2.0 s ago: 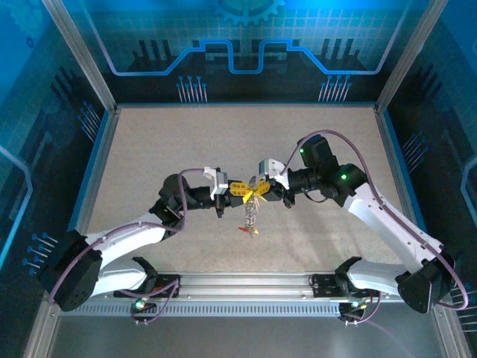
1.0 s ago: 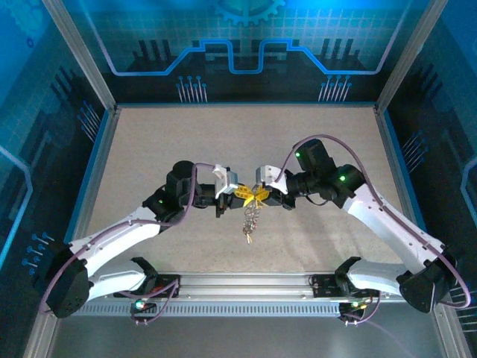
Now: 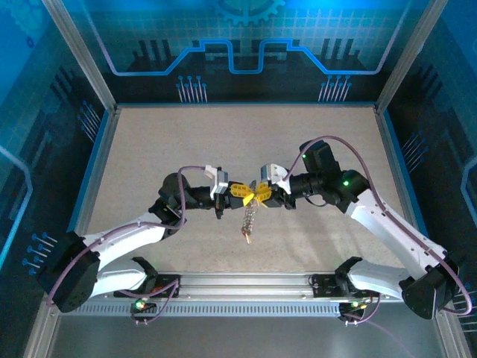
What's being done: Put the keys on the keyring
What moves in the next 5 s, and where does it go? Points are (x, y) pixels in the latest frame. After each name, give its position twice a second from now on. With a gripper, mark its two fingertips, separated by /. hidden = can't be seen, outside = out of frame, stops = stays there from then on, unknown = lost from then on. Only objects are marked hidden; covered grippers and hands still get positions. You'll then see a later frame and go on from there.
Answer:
large metal keyring with tagged keys: (250, 210) (248, 207) (247, 205) (254, 208) (254, 211) (256, 215) (258, 217) (257, 216) (254, 215) (248, 213) (244, 213)
key with yellow-framed tag: (255, 201) (254, 200) (253, 198) (255, 200) (254, 205) (246, 211) (238, 214) (238, 214) (241, 211) (249, 205) (256, 201)
robot's left gripper: (253, 194)/(253, 194) (254, 191)/(254, 192) (253, 188)/(253, 189) (251, 192)/(252, 197) (251, 197)/(252, 202) (252, 199)/(253, 203) (251, 202)/(251, 203) (250, 200)/(251, 201) (247, 203)/(247, 203) (248, 201)/(248, 201) (245, 197)/(245, 198)
robot's right gripper: (256, 198)/(256, 194) (256, 195)/(256, 192) (254, 192)/(254, 192) (256, 194)/(256, 194) (255, 199)/(255, 199) (256, 202)/(256, 201) (256, 201)/(256, 201) (256, 201)/(256, 199) (256, 200)/(256, 195) (252, 207)/(251, 202) (260, 211)/(260, 199)

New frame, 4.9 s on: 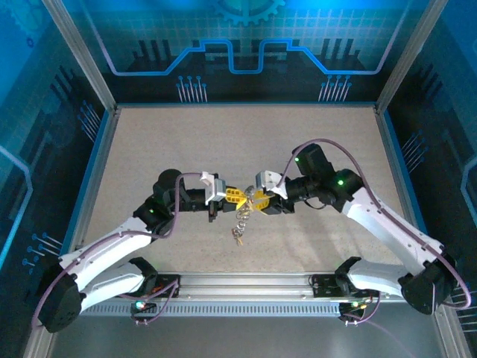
large metal keyring with tagged keys: (244, 213) (243, 211) (246, 208) (248, 209) (246, 208) (244, 208) (245, 207) (245, 207) (245, 208) (247, 208) (249, 203)
key with yellow-framed tag: (258, 200) (247, 204) (248, 203) (252, 201) (250, 202) (249, 201) (250, 199) (252, 198) (254, 196) (256, 195) (257, 192)
robot's right gripper: (256, 207)/(255, 199) (254, 212)/(255, 200) (245, 209)/(247, 199) (250, 201)/(252, 195) (252, 203)/(255, 194) (246, 203)/(251, 193) (242, 206)/(248, 194) (249, 198)/(251, 195) (254, 199)/(254, 199) (259, 192)/(259, 191) (259, 185)/(259, 185)

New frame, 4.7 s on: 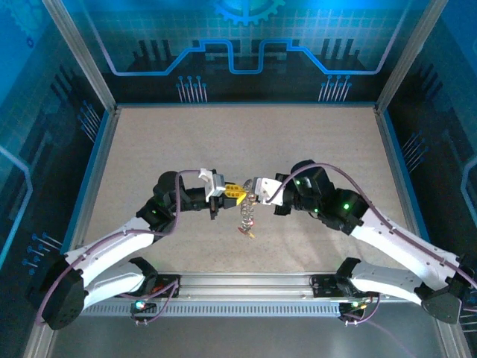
large metal keyring with tagged keys: (247, 207) (249, 200) (251, 192) (255, 188) (251, 191) (241, 195) (248, 198) (259, 197) (264, 196) stops
key with yellow-framed tag: (257, 195) (257, 190) (257, 186) (257, 182) (252, 180) (247, 181) (264, 183) (286, 187) (293, 188) stops
robot's left gripper: (245, 193)/(245, 193) (247, 191)/(247, 192) (250, 183)/(250, 184) (237, 179)/(243, 193) (171, 168)/(195, 168) (158, 179)/(178, 169) (159, 180)/(180, 170) (164, 178)/(185, 168) (164, 177)/(187, 171) (158, 170)/(184, 170) (164, 173)/(189, 176)
robot's right gripper: (259, 190)/(259, 189) (259, 182)/(259, 182) (257, 172)/(257, 172) (265, 158)/(265, 157) (263, 162)/(263, 161) (248, 175)/(248, 175) (269, 177)/(269, 177) (292, 182)/(292, 182) (299, 191)/(300, 187) (292, 183)/(303, 159) (309, 182)/(335, 175)

